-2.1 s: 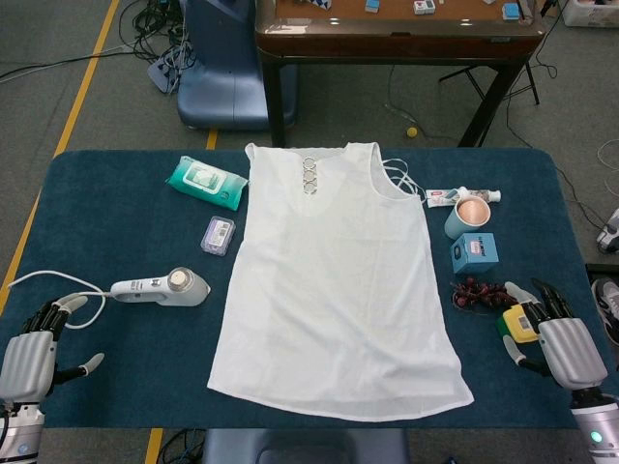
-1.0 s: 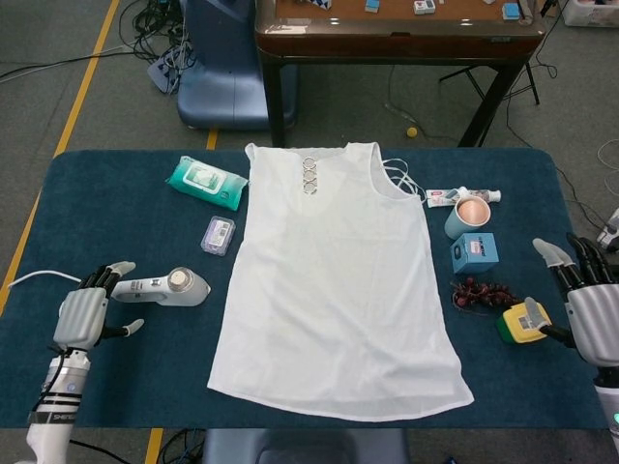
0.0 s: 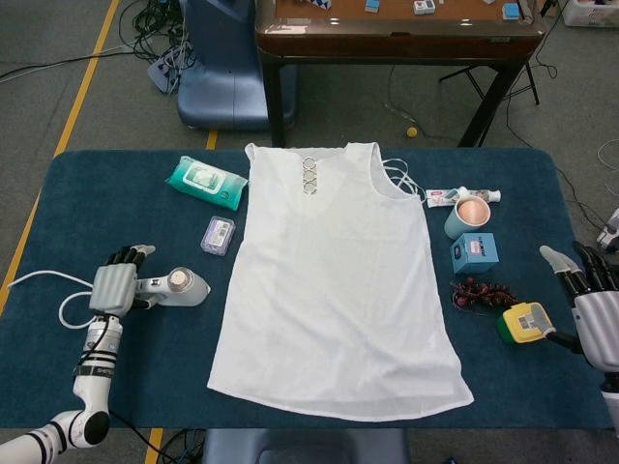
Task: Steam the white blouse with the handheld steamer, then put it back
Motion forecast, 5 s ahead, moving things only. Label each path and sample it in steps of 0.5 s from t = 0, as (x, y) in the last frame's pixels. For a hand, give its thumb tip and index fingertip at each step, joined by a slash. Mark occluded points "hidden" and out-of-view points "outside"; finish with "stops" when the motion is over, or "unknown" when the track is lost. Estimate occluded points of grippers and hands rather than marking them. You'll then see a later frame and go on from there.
white handheld steamer: (163, 289) (163, 289) (164, 286) (174, 284) (184, 284) (199, 288) (230, 297) (260, 306) (278, 313) (281, 316) (277, 306)
left hand: (159, 298)/(154, 248) (154, 295)/(151, 251) (155, 290)/(155, 261) (163, 287)/(165, 270) (172, 287)/(172, 269) (185, 290)/(185, 270) (214, 297)/(215, 277) (244, 305)/(245, 285) (264, 311)/(264, 292) (270, 313)/(271, 295) (266, 303)/(268, 285)
right hand: (534, 306)/(541, 248) (534, 306)/(541, 248) (536, 306)/(544, 249) (537, 306)/(545, 249) (527, 311)/(532, 255) (468, 334)/(450, 289) (425, 365)/(398, 333) (415, 370)/(384, 342) (413, 367)/(381, 342) stops

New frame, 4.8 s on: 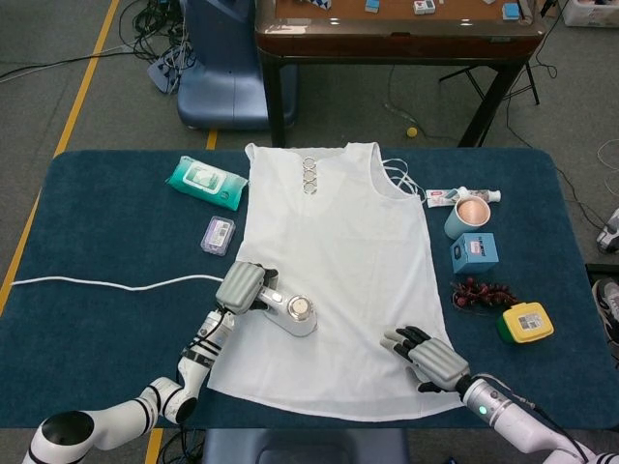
white handheld steamer: (280, 309) (274, 302) (274, 320) (273, 341) (276, 332) (275, 306) (272, 291) (269, 305) (270, 320) (263, 334) (254, 347)
left hand: (268, 306)/(270, 288) (263, 299)/(264, 280) (263, 318)/(267, 299) (260, 337)/(266, 318) (262, 329)/(268, 310) (263, 305)/(266, 285) (261, 291)/(263, 271) (258, 304)/(262, 284) (258, 318)/(263, 299) (249, 332)/(257, 313) (237, 347)/(246, 327)

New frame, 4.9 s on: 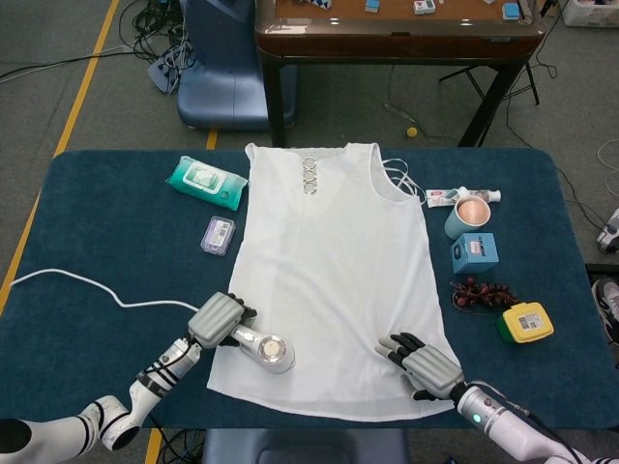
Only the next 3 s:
white handheld steamer: (256, 344) (243, 358) (223, 318) (193, 292) (180, 286) stops
left hand: (240, 344)/(249, 325) (226, 357)/(236, 337) (208, 319)/(212, 299) (181, 297)/(181, 276) (168, 291)/(176, 260) (167, 293)/(171, 243) (157, 301)/(151, 240)
right hand: (403, 376)/(375, 348) (404, 376)/(376, 348) (402, 375)/(378, 325) (420, 351)/(400, 289) (430, 348)/(413, 286) (438, 344)/(422, 280) (450, 334)/(438, 275)

